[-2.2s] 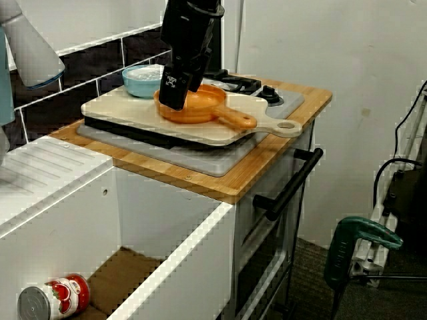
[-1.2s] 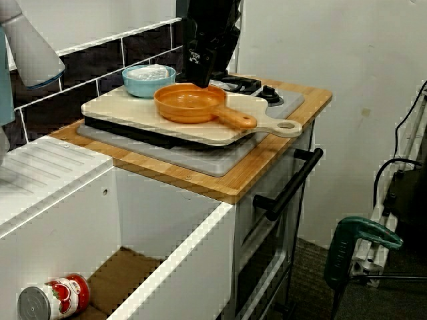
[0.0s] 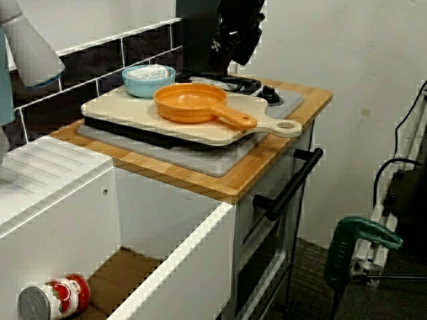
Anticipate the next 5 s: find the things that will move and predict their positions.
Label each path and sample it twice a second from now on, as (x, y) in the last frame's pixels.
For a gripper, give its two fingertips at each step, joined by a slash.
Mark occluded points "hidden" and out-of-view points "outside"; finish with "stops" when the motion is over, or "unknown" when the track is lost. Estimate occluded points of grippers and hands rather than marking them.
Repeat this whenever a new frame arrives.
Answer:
orange frying pan: (199, 106) (199, 106) (199, 107) (197, 108) (190, 114) (172, 134) (155, 189) (137, 243) (127, 276) stops
black robot gripper: (218, 71)/(240, 63) (222, 77)/(233, 73) (219, 84)/(227, 81) (213, 90)/(221, 87) (202, 96)/(211, 94) (187, 103)/(196, 100) (173, 102)/(186, 94) (160, 101)/(176, 89) (155, 98)/(171, 84) (164, 93)/(172, 78) (172, 87)/(174, 72)

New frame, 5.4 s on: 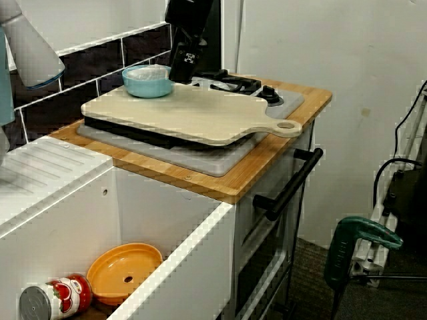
light blue bowl: (149, 81) (149, 81) (149, 81) (148, 81) (146, 81) (145, 79) (151, 69) (161, 59) (175, 49) (190, 44) (207, 57)
white and orange toy sushi: (149, 76) (149, 76) (149, 76) (148, 76) (146, 76) (145, 74) (151, 65) (161, 55) (175, 44) (190, 39) (207, 52)
black robot gripper: (179, 83)/(175, 68) (172, 87)/(165, 71) (164, 90)/(156, 74) (157, 93)/(151, 78) (151, 96)/(149, 83) (147, 96)/(148, 85) (153, 86)/(153, 76) (162, 78)/(163, 67) (174, 70)/(176, 59) (186, 65)/(189, 55) (198, 76)/(203, 66)

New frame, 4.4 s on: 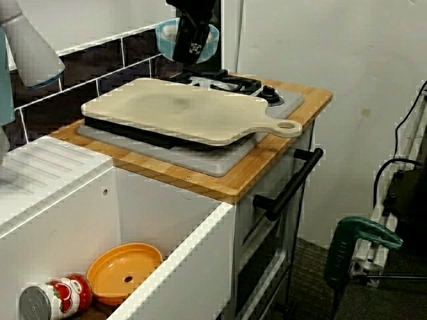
light blue bowl: (187, 41) (204, 55) (214, 69) (212, 86) (211, 91) (209, 93) stops
white and orange toy sushi: (187, 36) (204, 49) (214, 64) (212, 81) (211, 86) (210, 88) stops
black robot gripper: (184, 63)/(186, 53) (196, 74)/(200, 64) (202, 87)/(207, 76) (199, 102)/(205, 91) (195, 105)/(203, 92) (190, 104)/(202, 91) (185, 104)/(202, 89) (176, 87)/(194, 74) (171, 78)/(191, 66) (172, 81)/(193, 69) (172, 84)/(195, 73)

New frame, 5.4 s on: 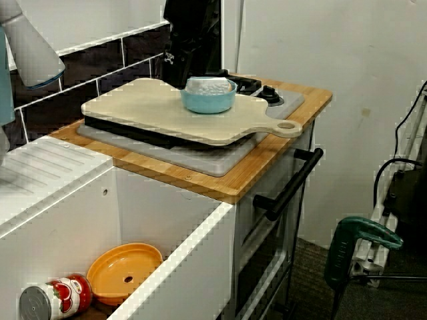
black robot gripper: (173, 86)/(196, 75) (181, 89)/(207, 78) (189, 92)/(218, 80) (196, 96)/(226, 84) (203, 99)/(232, 88) (207, 101)/(235, 91) (203, 98)/(228, 86) (199, 95)/(220, 81) (195, 91)/(213, 77) (195, 88)/(211, 74) (195, 85)/(210, 71)

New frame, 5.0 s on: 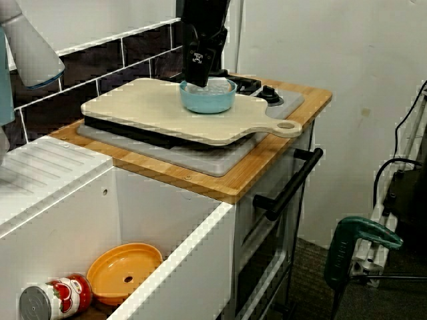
white and orange toy sushi: (209, 89) (209, 89) (209, 89) (209, 89) (208, 90) (207, 92) (206, 91) (206, 86) (197, 68) (183, 53) (161, 63)
black robot gripper: (195, 85)/(210, 71) (195, 89)/(210, 75) (195, 93)/(210, 79) (195, 98)/(210, 83) (196, 100)/(208, 86) (197, 101)/(207, 90) (198, 98)/(205, 89) (198, 90)/(205, 82) (187, 72)/(195, 64) (173, 57)/(181, 49) (151, 66)/(159, 59)

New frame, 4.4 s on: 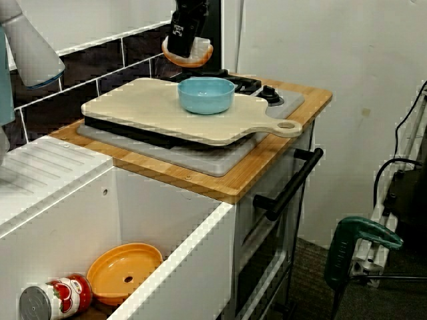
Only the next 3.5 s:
white and orange toy sushi: (187, 51) (166, 61) (150, 72) (142, 87) (137, 96) stops
black robot gripper: (177, 55)/(185, 47) (155, 65)/(164, 57) (141, 74)/(150, 66) (137, 85)/(149, 73) (135, 94)/(150, 80) (139, 96)/(155, 82) (150, 90)/(167, 77) (161, 85)/(180, 73)

